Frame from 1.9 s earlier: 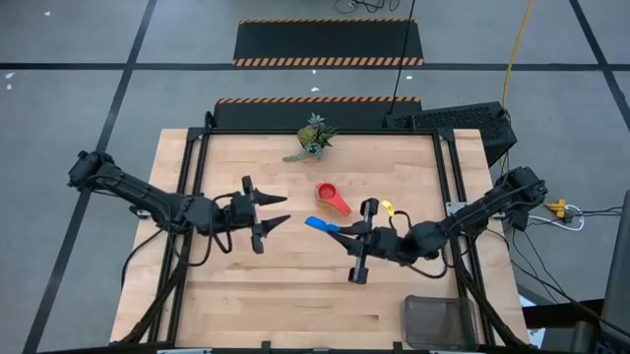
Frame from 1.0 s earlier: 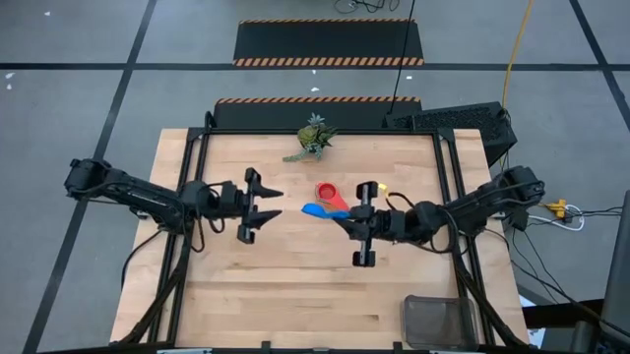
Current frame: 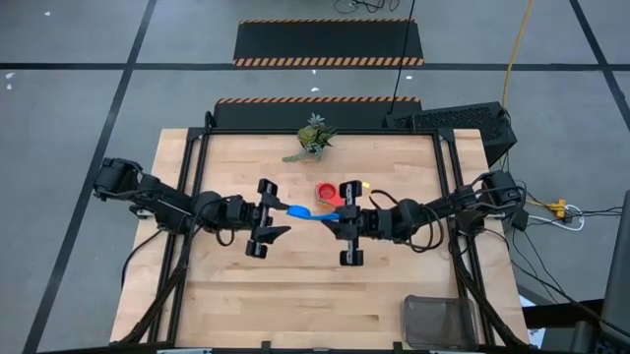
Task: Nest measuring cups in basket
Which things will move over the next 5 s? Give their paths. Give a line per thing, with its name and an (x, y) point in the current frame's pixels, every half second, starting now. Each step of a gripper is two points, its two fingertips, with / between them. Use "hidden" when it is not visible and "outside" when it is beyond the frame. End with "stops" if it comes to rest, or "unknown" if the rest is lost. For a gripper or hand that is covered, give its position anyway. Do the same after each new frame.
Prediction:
blue measuring cup: (308, 214) (308, 215) (308, 215) (308, 214) (308, 212) (308, 211) (309, 212) (298, 205) (291, 208) (295, 222) (297, 231)
robot's left gripper: (293, 209)/(290, 229) (292, 216)/(291, 223) (292, 217)/(290, 225) (292, 216)/(290, 226) (292, 213)/(289, 222) (291, 213)/(289, 223) (290, 217)/(290, 218) (280, 212)/(280, 212) (268, 209)/(268, 209) (277, 222)/(277, 222) (278, 232)/(278, 232)
robot's right gripper: (323, 219)/(323, 219) (323, 218)/(323, 218) (323, 218)/(323, 218) (323, 218)/(323, 218) (323, 216)/(323, 216) (322, 214)/(322, 214) (322, 214)/(322, 214) (321, 214)/(324, 205) (311, 242)/(316, 230) (325, 243)/(327, 239) (327, 242)/(325, 245)

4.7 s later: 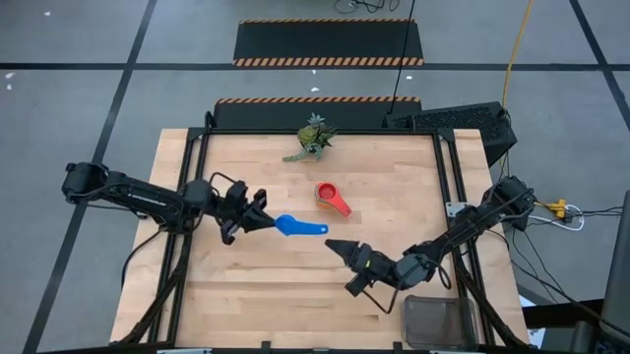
blue measuring cup: (296, 227) (297, 233) (298, 239) (298, 243) (299, 244) (305, 233) (314, 221) (315, 220) (313, 210) (318, 198) (329, 188)
robot's left gripper: (276, 225)/(276, 225) (278, 232)/(278, 232) (276, 239)/(276, 239) (277, 239)/(277, 239) (278, 239)/(278, 239) (281, 232)/(279, 235) (285, 196)/(285, 208) (277, 179)/(277, 191) stops
robot's right gripper: (326, 242)/(326, 241) (327, 243)/(325, 247) (323, 252)/(320, 259) (320, 249)/(318, 254) (319, 251)/(319, 252) (320, 249)/(320, 249) (330, 233)/(330, 233) (331, 227)/(331, 227) (330, 218)/(330, 218) (329, 206)/(329, 206) (340, 195)/(340, 195)

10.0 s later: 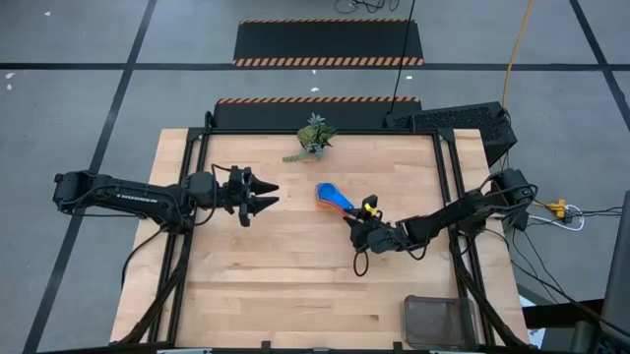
robot's right gripper: (343, 215)/(344, 209) (345, 204)/(349, 197) (341, 209)/(347, 199) (336, 199)/(349, 184) (336, 208)/(349, 194) (337, 209)/(350, 193) (337, 214)/(350, 199) (336, 216)/(350, 201) (336, 214)/(344, 205) stops

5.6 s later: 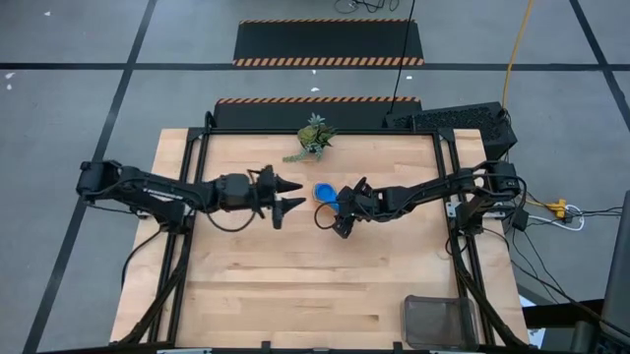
robot's left gripper: (302, 187)/(305, 199) (303, 180)/(308, 193) (309, 178)/(314, 191) (315, 182)/(319, 195) (314, 181)/(315, 191) (320, 180)/(320, 180) (321, 178)/(320, 180) (321, 179)/(321, 181) (329, 182)/(328, 184) (324, 188)/(324, 189) (322, 186)/(322, 188)
robot's right gripper: (334, 216)/(343, 204) (338, 222)/(345, 205) (352, 223)/(360, 205) (351, 236)/(352, 219) (351, 230)/(352, 213) (350, 229)/(351, 213) (341, 225)/(340, 213) (341, 220)/(342, 209) (344, 225)/(341, 213) stops

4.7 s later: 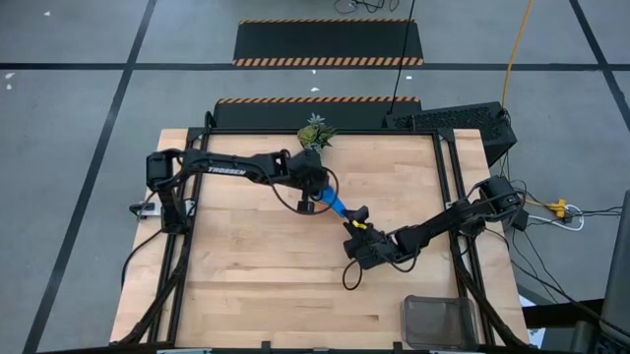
blue measuring cup: (330, 197) (330, 197) (329, 197) (329, 197) (328, 195) (326, 192) (325, 191) (323, 190) stops
orange measuring cup: (329, 200) (329, 200) (328, 200) (327, 200) (326, 198) (324, 195) (323, 194) stops
robot's right gripper: (343, 222)/(341, 210) (345, 224)/(342, 213) (345, 223)/(341, 212) (344, 222)/(342, 210) (345, 220)/(343, 208) (342, 217)/(339, 206) (340, 210)/(337, 199) (339, 209)/(336, 201) (335, 207)/(334, 202) stops

